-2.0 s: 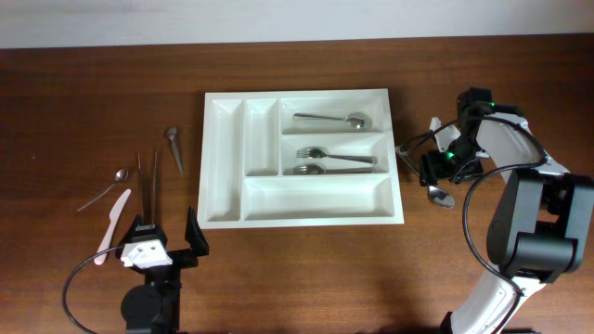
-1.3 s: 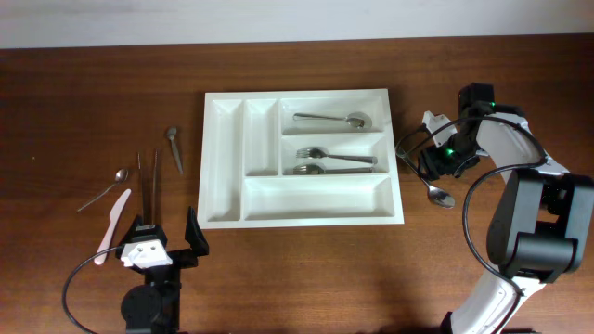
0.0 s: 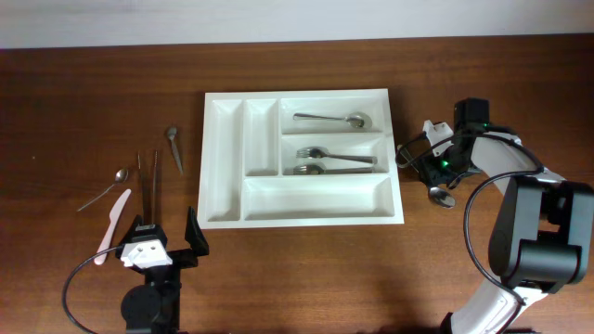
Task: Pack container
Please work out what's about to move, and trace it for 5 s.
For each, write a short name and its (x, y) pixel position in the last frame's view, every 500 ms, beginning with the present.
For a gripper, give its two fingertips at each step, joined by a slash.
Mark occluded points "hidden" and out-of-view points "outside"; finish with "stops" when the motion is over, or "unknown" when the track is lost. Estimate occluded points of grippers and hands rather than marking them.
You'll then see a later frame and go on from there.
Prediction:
large metal spoon: (428, 180) (431, 176) (434, 173) (437, 171) (440, 165) (447, 150) (432, 130) (381, 105) (345, 98) (342, 111) (340, 117)
robot's right gripper: (422, 180)/(444, 173) (427, 178)/(446, 176) (433, 175)/(444, 176) (438, 175)/(439, 175) (439, 172)/(439, 172) (445, 153)/(446, 153) (435, 128)/(436, 128) (365, 111)/(365, 111) (349, 91)/(349, 91) (343, 109)/(343, 109) (337, 120)/(346, 82)

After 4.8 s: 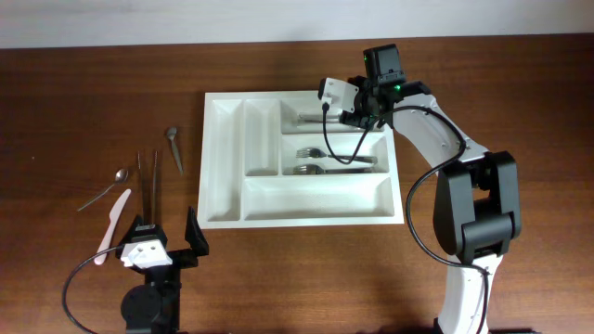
robot's left gripper: (141, 217)/(189, 209) (141, 217)/(189, 209) (141, 217)/(189, 209) (141, 217)/(189, 209) (117, 210)/(170, 198) (102, 185)/(159, 172) (155, 189)/(203, 185) (168, 194)/(214, 192) (126, 200)/(166, 178) (138, 234)/(171, 210) (118, 233)/(157, 211)
robot's right gripper: (340, 116)/(344, 96) (340, 98)/(363, 62) (419, 88)/(466, 74) (450, 116)/(498, 121) stops

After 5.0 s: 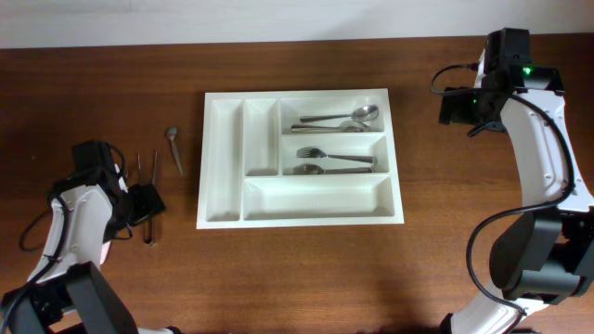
metal tongs: (148, 197) (148, 197) (148, 197) (148, 197) (148, 197) (148, 194) (148, 192) (145, 180) (154, 131) (237, 133) (289, 167)
robot's left gripper: (118, 233)/(157, 211) (110, 209)/(152, 193) (125, 214)/(161, 203) (131, 212)/(161, 203) (130, 209)/(160, 199) (137, 209)/(158, 203) (148, 202)/(151, 201) (147, 193)/(150, 192) (137, 133)/(141, 133) (244, 121)/(248, 124) (286, 173)/(287, 177)

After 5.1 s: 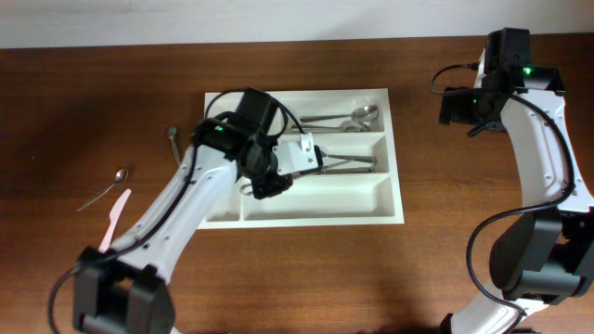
metal tongs: (297, 174) (302, 192) (304, 199) stops
robot's left gripper: (289, 177)/(290, 181) (299, 197)/(299, 200) (303, 178)/(303, 200) (305, 105)/(316, 147) (151, 111)/(198, 121) (126, 138)/(172, 134) (111, 171)/(156, 166) (102, 185)/(141, 177) (102, 181)/(135, 170) (103, 185)/(133, 177) (110, 183)/(128, 178)

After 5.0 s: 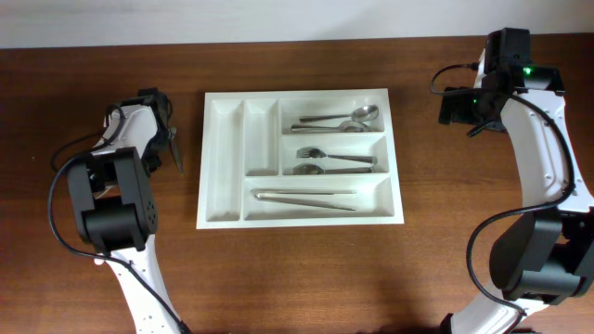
small shiny teaspoon: (105, 188) (108, 187) (119, 182) hidden hidden hidden hidden hidden (226, 128) (226, 137) (226, 142)
robot's left gripper: (110, 183)/(128, 178) (122, 181)/(123, 181) (122, 185)/(122, 185) (116, 154)/(116, 154) (168, 102)/(168, 102) (251, 120)/(251, 120) (257, 131)/(257, 131) (230, 126)/(230, 126) (230, 126)/(230, 126) (219, 120)/(228, 130) (164, 102)/(191, 111)

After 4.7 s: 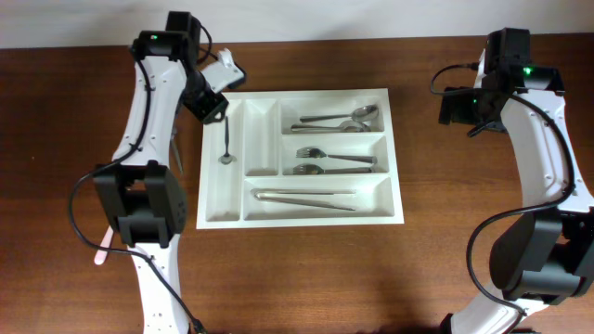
small dark teaspoon: (175, 148) (175, 148) (175, 148) (175, 148) (175, 148) (175, 147) (177, 144) hidden hidden hidden (224, 115)
robot's left gripper: (214, 110)/(225, 122) (156, 106)/(182, 111) (157, 125)/(191, 122) (154, 136)/(186, 127) (155, 142)/(185, 131) (165, 142)/(182, 136) (170, 139)/(177, 137) (173, 138)/(173, 138) (159, 122)/(159, 122) (184, 96)/(184, 96) (225, 108)/(225, 108)

